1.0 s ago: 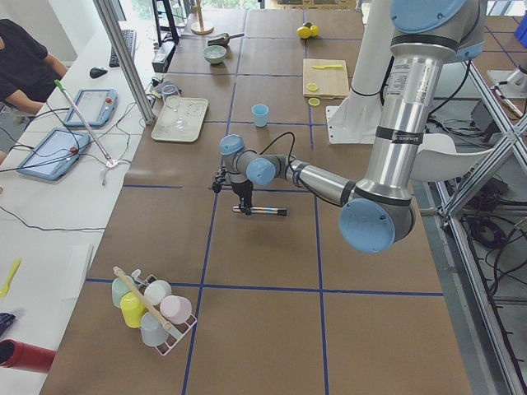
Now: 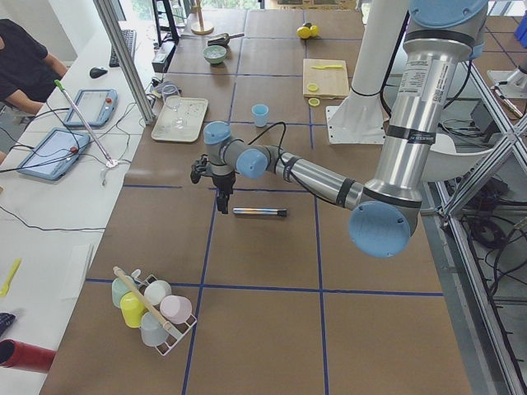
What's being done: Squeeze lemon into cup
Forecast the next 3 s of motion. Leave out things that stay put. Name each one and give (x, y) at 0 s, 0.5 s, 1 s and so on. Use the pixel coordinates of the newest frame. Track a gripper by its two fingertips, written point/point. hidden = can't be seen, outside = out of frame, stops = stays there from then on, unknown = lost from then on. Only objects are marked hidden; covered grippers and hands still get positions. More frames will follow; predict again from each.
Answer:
robot's left gripper: (225, 213)/(230, 195) (201, 232)/(213, 210) (213, 276)/(227, 250) (218, 285)/(231, 257) stops

